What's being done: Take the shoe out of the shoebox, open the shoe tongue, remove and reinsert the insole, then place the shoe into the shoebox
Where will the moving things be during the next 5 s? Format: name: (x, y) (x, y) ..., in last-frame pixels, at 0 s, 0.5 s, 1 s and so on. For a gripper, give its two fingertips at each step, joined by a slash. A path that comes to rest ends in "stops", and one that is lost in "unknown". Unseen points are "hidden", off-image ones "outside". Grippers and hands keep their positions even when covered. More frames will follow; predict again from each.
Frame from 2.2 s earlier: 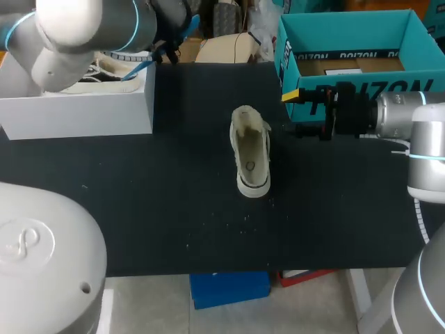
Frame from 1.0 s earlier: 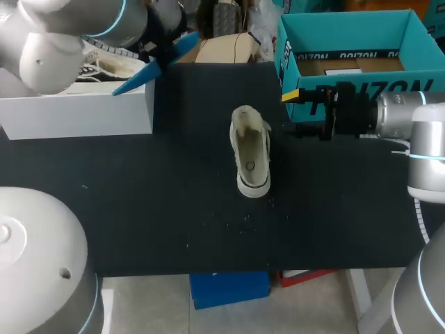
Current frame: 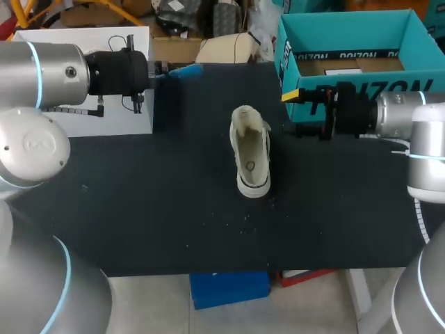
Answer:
white insole with blue underside: (169, 74) (178, 81) (187, 88) (197, 101) (207, 116) (219, 132) (232, 145) (235, 143) (238, 138) stops
robot's left gripper: (180, 73)/(181, 76) (177, 92)/(177, 95) (187, 112)/(187, 114) (184, 117)/(183, 119) (200, 142)/(200, 143) (215, 156)/(214, 157) (232, 171)/(232, 172) (236, 171)/(236, 173) (238, 160)/(238, 162) stops
robot's right gripper: (281, 100)/(280, 126) (281, 100)/(280, 126) (281, 100)/(280, 126) (281, 100)/(280, 126) (281, 100)/(280, 126) (281, 100)/(280, 126) (281, 100)/(280, 126) (281, 100)/(280, 126) (281, 100)/(280, 126) (263, 107)/(261, 129) (239, 122)/(238, 133)

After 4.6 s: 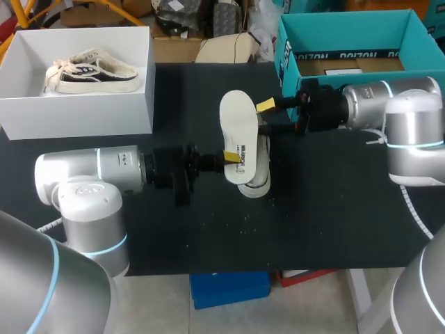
robot's left gripper: (239, 160)/(239, 161) (239, 160)/(239, 161) (239, 158)/(238, 161) (216, 155)/(201, 168) (218, 143)/(192, 158) (232, 139)/(197, 152) (240, 148)/(205, 159) (254, 148)/(214, 151) (252, 149)/(212, 159) (265, 154)/(224, 159) (266, 139)/(226, 142)
robot's right gripper: (257, 109)/(255, 129) (237, 123)/(236, 133) (236, 130)/(236, 131) stops

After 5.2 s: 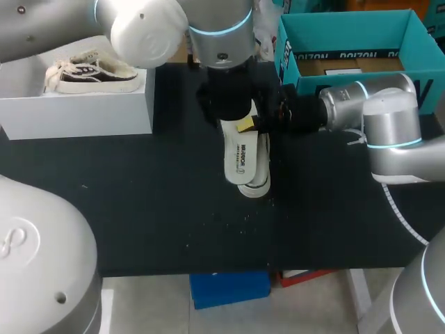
robot's left gripper: (261, 123)/(222, 126) (254, 87)/(217, 91) (261, 88)/(224, 91) (257, 124)/(218, 129) (242, 147)/(204, 157) (222, 147)/(192, 165) (216, 143)/(199, 167) (208, 145)/(206, 170) (214, 150)/(214, 172) (232, 152)/(233, 165) (241, 146)/(241, 153)

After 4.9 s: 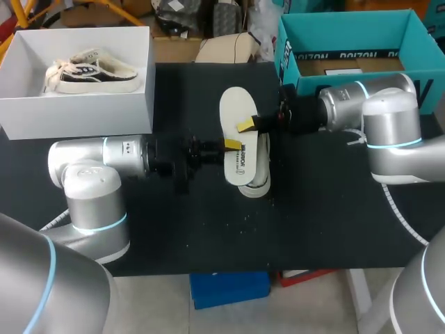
white insole with blue underside: (239, 136) (239, 136) (238, 139) (223, 162) (220, 170) (217, 175) (227, 180) (239, 179) (248, 172) (252, 167) (254, 161)
robot's left gripper: (240, 147)/(240, 155) (241, 143)/(241, 148) (241, 148)/(241, 149) (225, 173)/(224, 174) (222, 177)/(221, 179) (218, 182)/(217, 184) (226, 187)/(225, 189) (240, 183)/(238, 185) (250, 176)/(248, 178) (254, 172)/(253, 173) (256, 167)/(254, 169)
robot's right gripper: (236, 130)/(236, 131) (236, 130)/(236, 131) (240, 128)/(242, 136) (256, 118)/(271, 136) (257, 125)/(278, 137) (265, 145)/(292, 147) (271, 151)/(298, 152) stops

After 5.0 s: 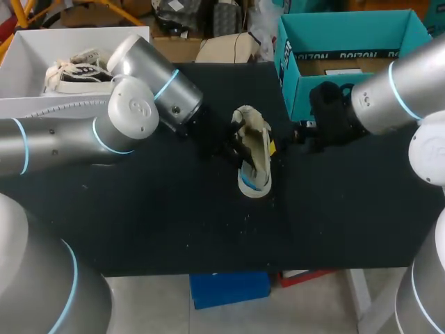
white insole with blue underside: (254, 161) (255, 156) (254, 157) (255, 157) (255, 156) stops
robot's left gripper: (256, 167)/(254, 169) (260, 161)/(257, 164) (262, 161)/(252, 170) (259, 170)/(256, 173) (261, 171)/(258, 173) (259, 166)/(256, 168) (256, 162)/(254, 164) (255, 170)/(253, 172) (263, 156)/(242, 170) (250, 170)/(248, 171) (250, 175)/(249, 175)

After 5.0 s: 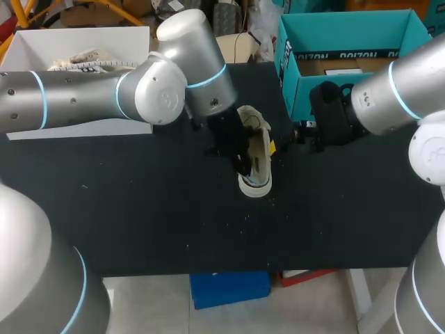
robot's left gripper: (250, 175)/(249, 175) (263, 162)/(245, 170) (257, 169)/(250, 171) (249, 177)/(249, 177) (260, 178)/(260, 178) (237, 128)/(237, 128) (215, 103)/(215, 103) (249, 110)/(249, 110) (246, 131)/(246, 131) (248, 138)/(248, 138) (219, 137)/(200, 149)

